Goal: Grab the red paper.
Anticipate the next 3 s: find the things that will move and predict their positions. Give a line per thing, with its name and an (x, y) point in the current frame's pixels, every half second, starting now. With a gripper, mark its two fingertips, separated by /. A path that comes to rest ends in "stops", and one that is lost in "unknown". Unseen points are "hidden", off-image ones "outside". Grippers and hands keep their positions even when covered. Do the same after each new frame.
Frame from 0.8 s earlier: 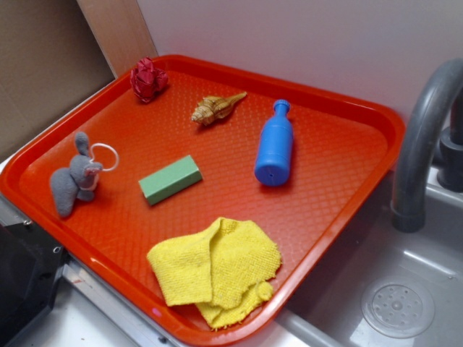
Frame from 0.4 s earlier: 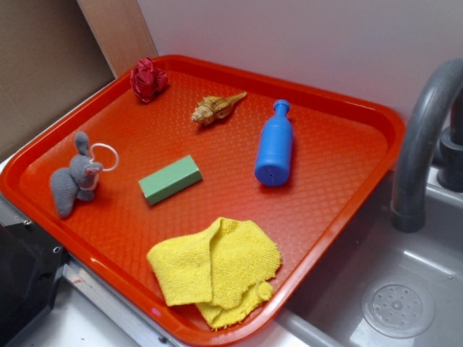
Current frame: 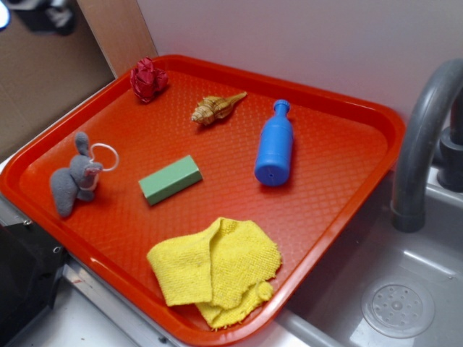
crumpled red paper: (148, 80) (148, 80) (148, 80) (148, 80) (141, 80) (140, 86) (122, 72)
robot's right gripper: (23, 22)/(77, 24) (66, 47)/(119, 48) (114, 80)/(160, 83) (135, 78)/(179, 80) (130, 80)/(163, 82) (142, 83)/(161, 91) (106, 47)/(120, 54)

